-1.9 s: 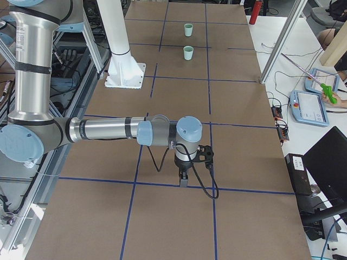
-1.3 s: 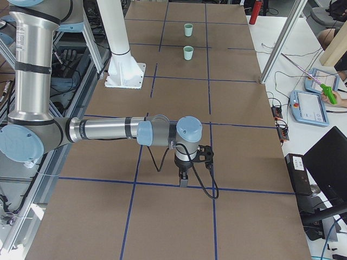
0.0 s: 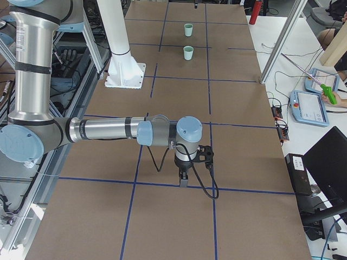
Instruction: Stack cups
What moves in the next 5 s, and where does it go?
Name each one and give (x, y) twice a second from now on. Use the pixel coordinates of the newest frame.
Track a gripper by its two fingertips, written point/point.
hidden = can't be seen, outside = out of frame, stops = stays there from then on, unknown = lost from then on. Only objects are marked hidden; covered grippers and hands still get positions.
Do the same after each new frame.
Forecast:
pale green cup: (188, 30) (188, 30) (188, 30) (188, 30) (188, 30) (188, 29) (189, 25) (190, 18) (190, 25) (189, 36) (190, 40)
right gripper: (196, 8)/(196, 5) (194, 14)/(194, 11) (191, 20)/(191, 16) (189, 25)/(189, 21) (188, 27)/(188, 24) (188, 27)/(188, 25) (188, 22)/(188, 21) (189, 16)/(189, 14) (189, 22)/(189, 20) (188, 32)/(188, 31) (189, 36)/(188, 35)

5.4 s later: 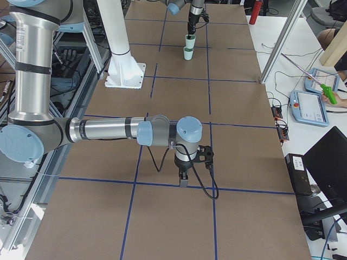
pale green cup: (190, 42) (189, 43) (189, 46) (189, 50) stops
right gripper: (190, 38)/(189, 37) (189, 40)/(188, 38) (190, 39)/(188, 36) (192, 38)/(189, 32) (200, 25)/(196, 18) (207, 12)/(204, 5) outside outside outside outside outside

